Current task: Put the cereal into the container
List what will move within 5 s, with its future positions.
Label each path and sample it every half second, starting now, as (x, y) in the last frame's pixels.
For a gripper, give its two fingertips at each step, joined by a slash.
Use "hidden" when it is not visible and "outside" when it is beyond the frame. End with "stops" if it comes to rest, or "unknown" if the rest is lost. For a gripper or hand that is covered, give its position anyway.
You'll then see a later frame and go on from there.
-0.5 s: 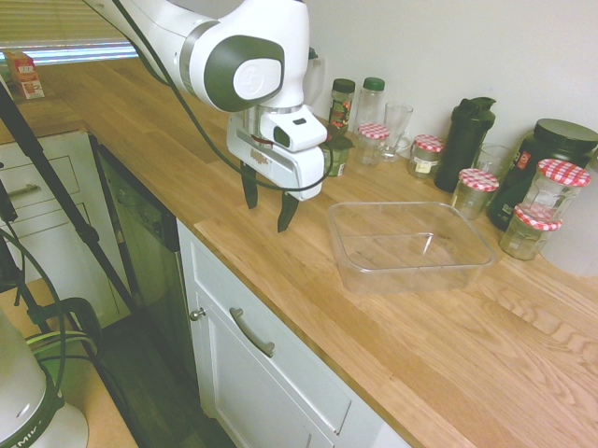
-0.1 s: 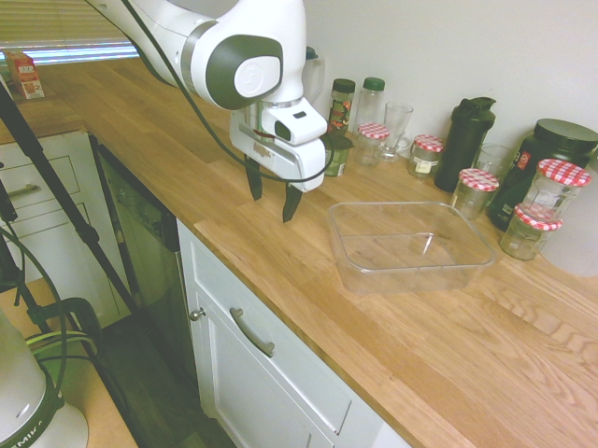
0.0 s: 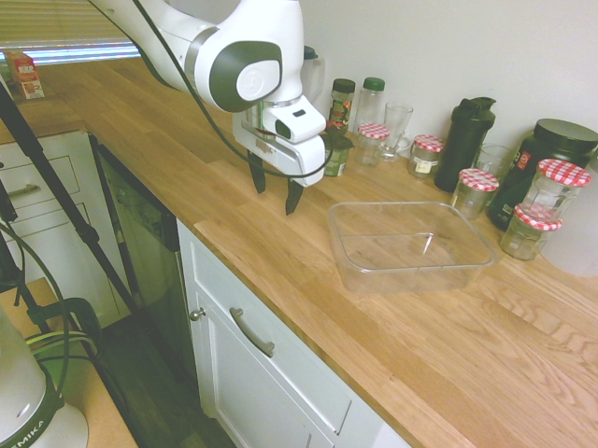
green cereal cup: (334, 156) (334, 156) (334, 156) (334, 156) (336, 156) (340, 150) (383, 140) (439, 172) (429, 222) (420, 243) (415, 249)
gripper: (291, 210)/(264, 190) (319, 182)/(294, 165) (332, 168)/(307, 155) (346, 165)/(321, 153) (347, 165)/(323, 153) (343, 162)/(324, 152) (393, 129)/(370, 118) (458, 187)/(431, 171) (439, 234)/(415, 214) (430, 260)/(409, 238) (423, 263)/(404, 240)

